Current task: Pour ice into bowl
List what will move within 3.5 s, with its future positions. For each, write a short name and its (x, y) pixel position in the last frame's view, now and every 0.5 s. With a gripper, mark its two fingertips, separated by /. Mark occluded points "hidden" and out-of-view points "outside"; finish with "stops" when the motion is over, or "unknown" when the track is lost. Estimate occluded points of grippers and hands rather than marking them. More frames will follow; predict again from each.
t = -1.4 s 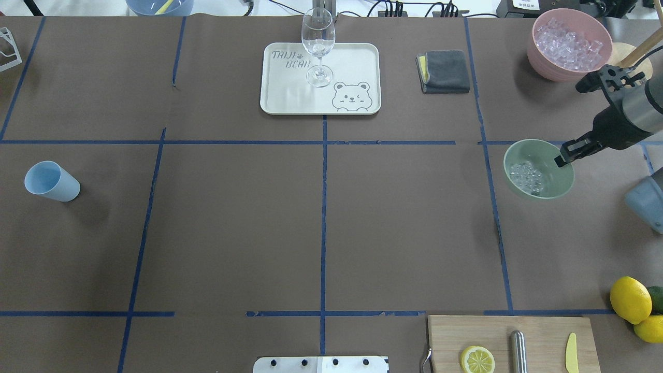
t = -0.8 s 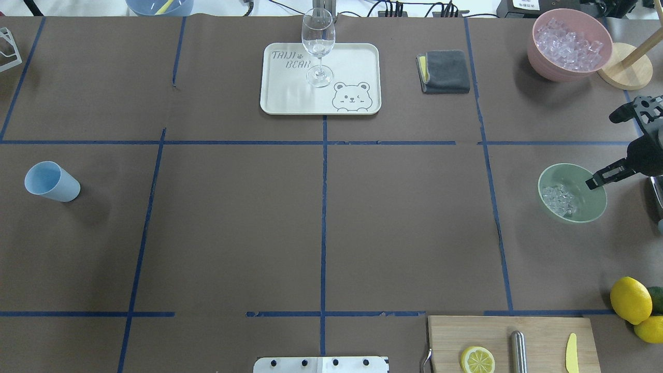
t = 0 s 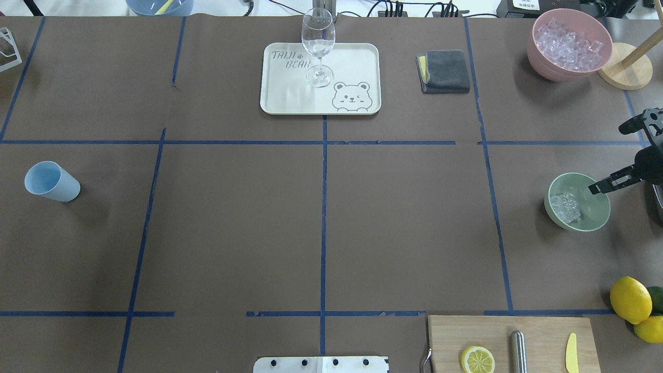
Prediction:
robot's right gripper: (591, 190)/(599, 186) (627, 163)/(658, 155) outside outside outside outside outside outside

